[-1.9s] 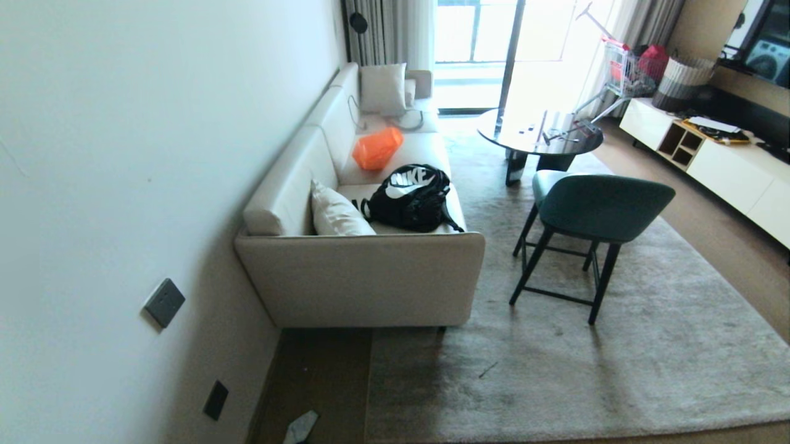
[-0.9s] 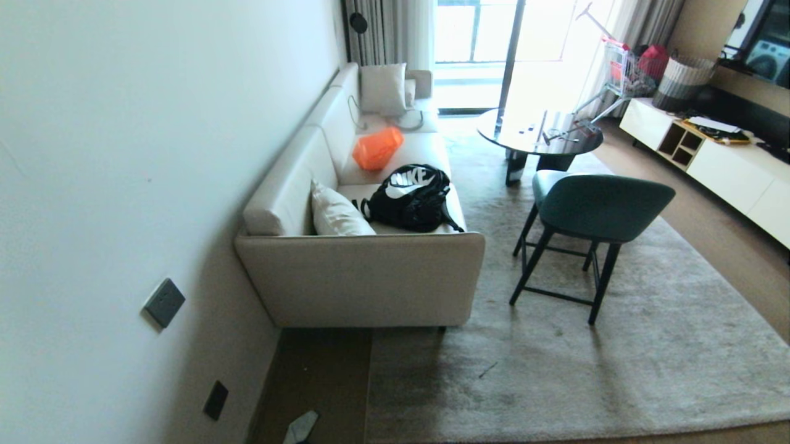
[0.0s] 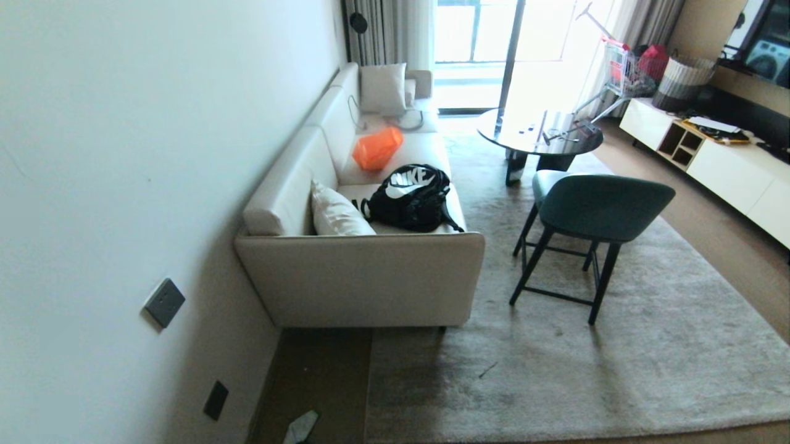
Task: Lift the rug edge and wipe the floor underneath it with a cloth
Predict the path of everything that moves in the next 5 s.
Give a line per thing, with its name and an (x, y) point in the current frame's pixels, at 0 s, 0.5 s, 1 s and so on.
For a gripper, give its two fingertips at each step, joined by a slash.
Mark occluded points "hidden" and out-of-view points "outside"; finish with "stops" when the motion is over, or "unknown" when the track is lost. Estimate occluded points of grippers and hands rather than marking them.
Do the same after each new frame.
grey and dark green cloth: (296, 438) (296, 438) (296, 438) (294, 436) (290, 431) (286, 426) (282, 420) (275, 412) (271, 408) stops

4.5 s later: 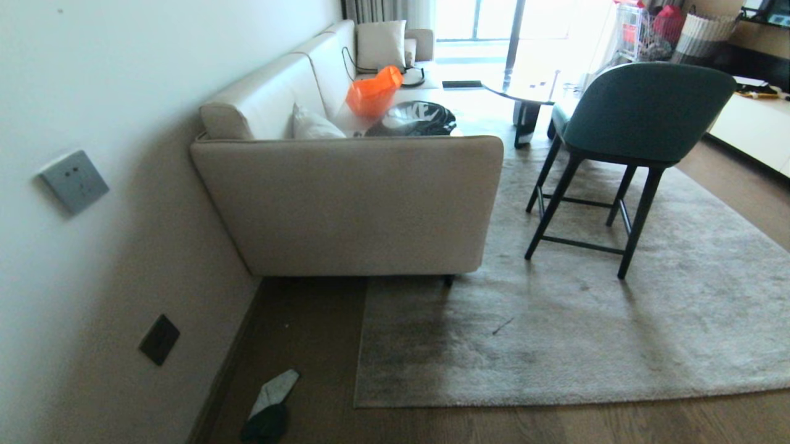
grey and dark green cloth: (270, 407) (269, 406) (269, 406) (269, 406) (269, 406) (269, 406) (268, 405) (268, 403) (267, 386) (265, 369) (262, 352)

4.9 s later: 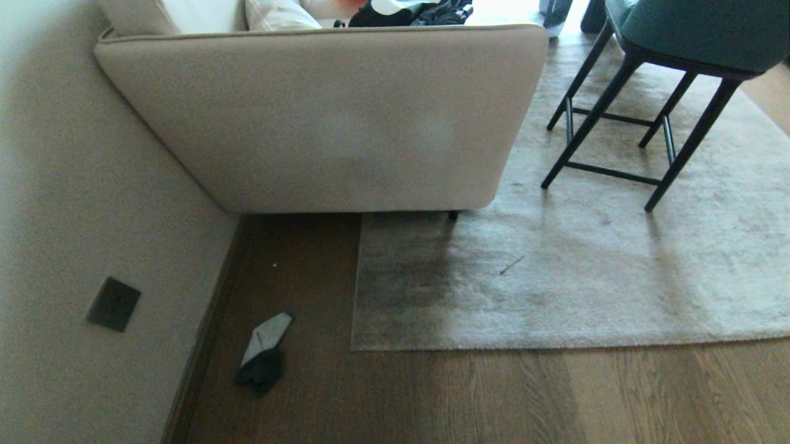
grey and dark green cloth: (263, 354) (259, 337) (254, 321) (248, 305) (239, 291) (229, 277) (217, 263) (201, 249) (183, 236) (176, 231) (175, 231)

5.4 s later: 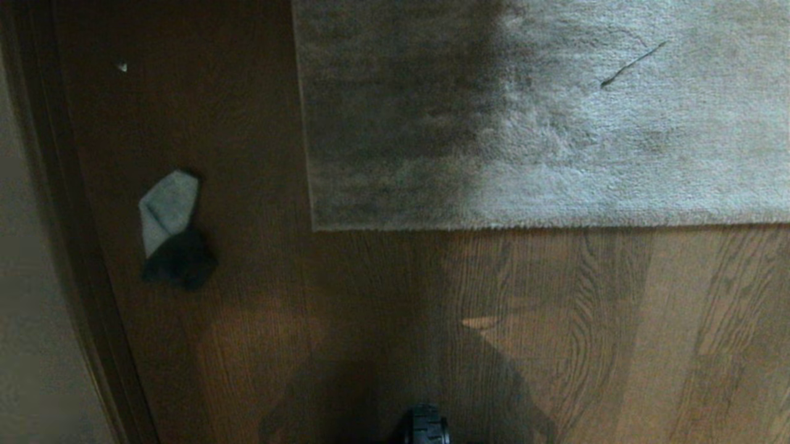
robot's left gripper: outside outside outside outside outside outside outside outside outside (162, 412)/(164, 412) (166, 405)/(168, 405)

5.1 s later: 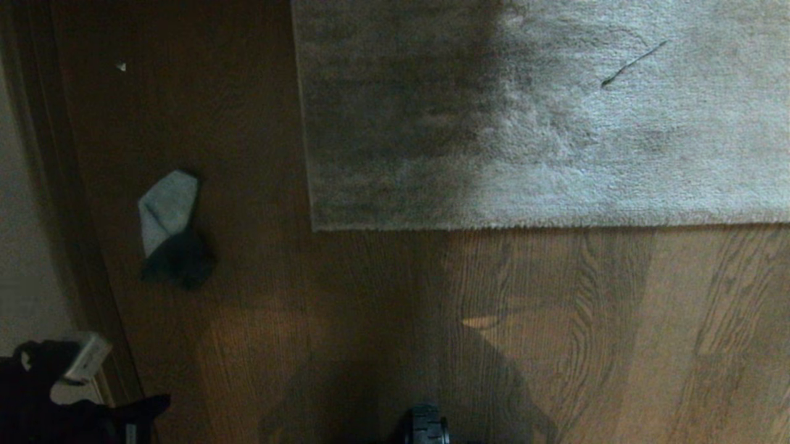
robot's left gripper: (166, 403)/(168, 403) (163, 382)/(165, 382) (153, 371)/(155, 371) (155, 324)/(156, 324) (157, 318)/(159, 318) (145, 298)/(147, 298) (135, 282)/(150, 280) (116, 281)/(167, 272) (115, 272)/(177, 262) (123, 260)/(186, 250) (130, 259)/(193, 250)

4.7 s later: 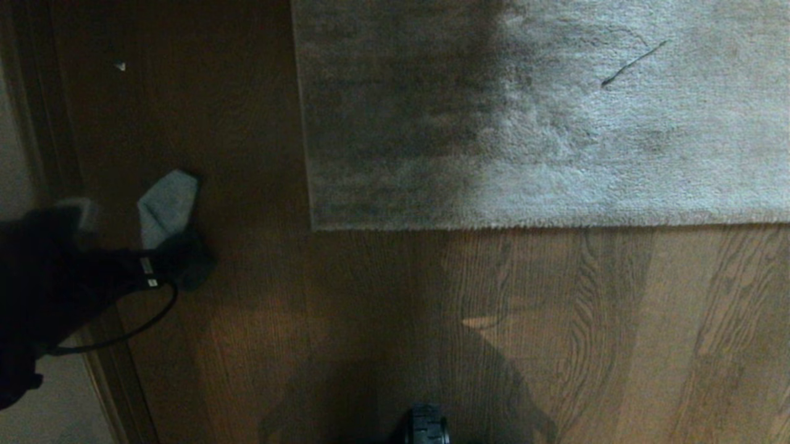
robot's left gripper: (127, 256)/(190, 247) (132, 262)/(195, 253) (129, 264)/(192, 254) (135, 264)/(196, 254) (140, 260)/(200, 251) (144, 255)/(202, 247) (151, 255)/(207, 247) (156, 255)/(211, 247) (155, 258)/(210, 250) (151, 262)/(207, 253) (165, 260)/(187, 256)

